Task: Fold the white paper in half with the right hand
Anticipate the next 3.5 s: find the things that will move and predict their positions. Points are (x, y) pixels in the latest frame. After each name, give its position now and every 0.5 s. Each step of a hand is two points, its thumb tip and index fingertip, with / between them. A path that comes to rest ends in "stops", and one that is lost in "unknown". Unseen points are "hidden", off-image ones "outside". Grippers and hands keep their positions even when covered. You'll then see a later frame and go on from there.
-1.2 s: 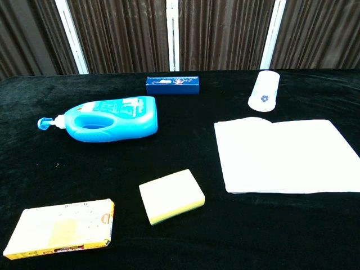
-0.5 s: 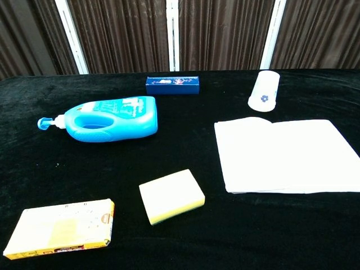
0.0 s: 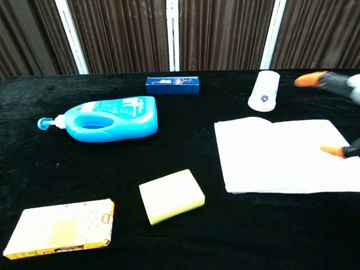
white paper booklet: (287, 156) (287, 156) (287, 156) (287, 156) (289, 152) (296, 143) (308, 133) (319, 135)
right robot hand: (321, 148)/(295, 83) (260, 182)/(244, 124) (254, 191)/(240, 134) (250, 196)/(237, 142) (248, 189)/(238, 134) (255, 167)/(248, 118) (276, 132)/(269, 97) (317, 120)/(316, 79)

